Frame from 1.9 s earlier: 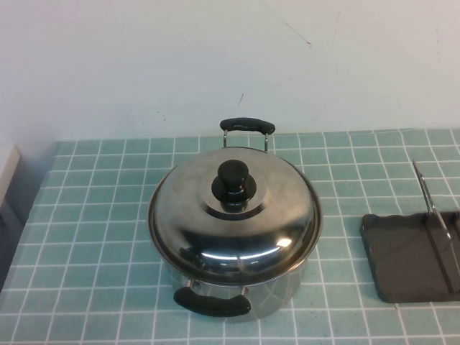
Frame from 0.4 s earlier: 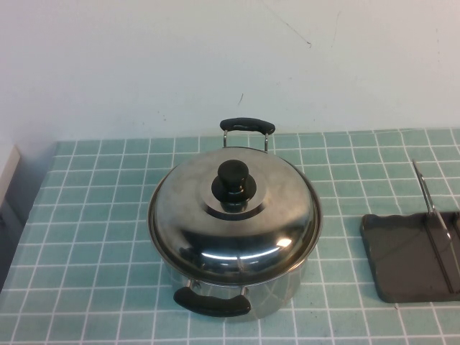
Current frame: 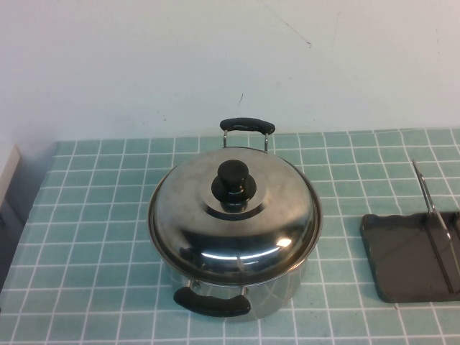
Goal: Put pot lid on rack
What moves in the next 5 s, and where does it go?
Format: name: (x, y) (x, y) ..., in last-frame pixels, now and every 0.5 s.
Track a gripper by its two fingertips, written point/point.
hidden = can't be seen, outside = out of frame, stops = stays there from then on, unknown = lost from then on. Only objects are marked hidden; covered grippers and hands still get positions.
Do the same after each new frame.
steel pot lid with black knob: (234, 213) (234, 213) (234, 213) (234, 213) (251, 198) (272, 179) (297, 184) (322, 197) (326, 202) (326, 203) (354, 157)
left gripper: outside outside (108, 170)/(162, 193) (196, 147)/(243, 171) (226, 129)/(263, 147) (241, 113)/(269, 124) (261, 117)/(285, 126) (282, 126)/(304, 135) (289, 131)/(309, 139) (289, 131)/(309, 139) (282, 127)/(309, 132)
right gripper: outside outside outside outside outside outside outside outside outside (399, 144)/(424, 183) (352, 147)/(374, 157)

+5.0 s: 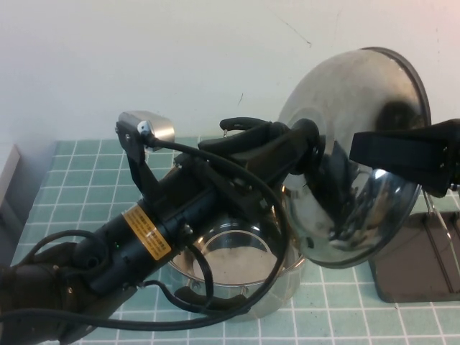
steel pot lid with black knob: (354, 157) (420, 116) (455, 149) (454, 177) (451, 193) (449, 198) stops
left gripper: (282, 127)/(309, 132) (234, 120)/(257, 131) (221, 170)/(227, 177) (227, 201)/(231, 209) (174, 188)/(178, 195) (69, 210)/(75, 215) (41, 266)/(50, 272) (53, 296)/(62, 302) (55, 300)/(64, 307) stops
right gripper: (352, 147)/(374, 157) (402, 137)/(424, 142) outside outside outside outside outside outside outside outside outside

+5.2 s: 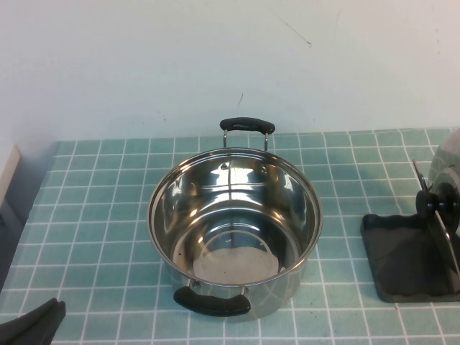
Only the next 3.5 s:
left gripper: (55, 300)/(64, 307) (37, 295)/(47, 301) (9, 328)/(19, 333) outside outside outside outside outside

